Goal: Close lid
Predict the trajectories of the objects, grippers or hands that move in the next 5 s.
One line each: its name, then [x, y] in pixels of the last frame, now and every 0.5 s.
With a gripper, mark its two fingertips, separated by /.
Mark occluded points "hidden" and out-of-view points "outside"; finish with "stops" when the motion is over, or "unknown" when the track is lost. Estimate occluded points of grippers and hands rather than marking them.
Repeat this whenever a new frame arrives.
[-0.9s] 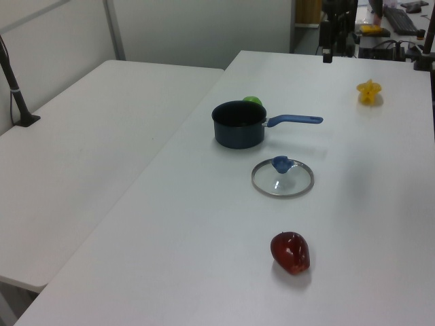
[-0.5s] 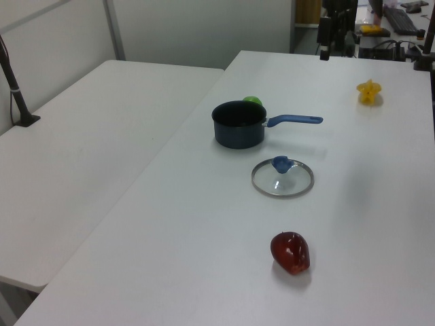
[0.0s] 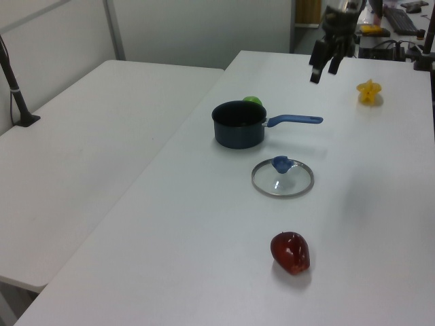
glass lid with blue knob: [283, 177] [283, 177] [283, 177] [283, 177] [283, 177] [282, 177] [282, 177] [280, 167] [279, 151] [274, 130] [266, 111]
gripper: [330, 76]/[313, 84] [310, 113]/[291, 123] [301, 142]/[281, 155] [295, 152]/[275, 163] [293, 156]/[273, 166] [287, 158]/[270, 167] [284, 160]/[270, 167] [282, 152]/[268, 159] [284, 137]/[268, 144] [280, 113]/[264, 117] [273, 96]/[257, 98]

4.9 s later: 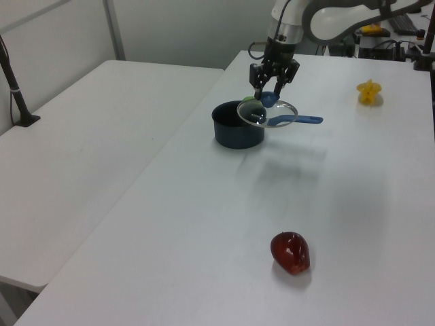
glass lid with blue knob: [267, 111] [261, 111] [255, 110] [250, 110] [246, 111] [242, 112] stops
gripper: [275, 97]/[258, 99] [268, 97]/[252, 99] [265, 97]/[248, 98] [258, 96]/[241, 97] [254, 98]/[238, 99] [250, 98]/[233, 99] [245, 101]/[229, 102] [246, 99]/[230, 100] stops

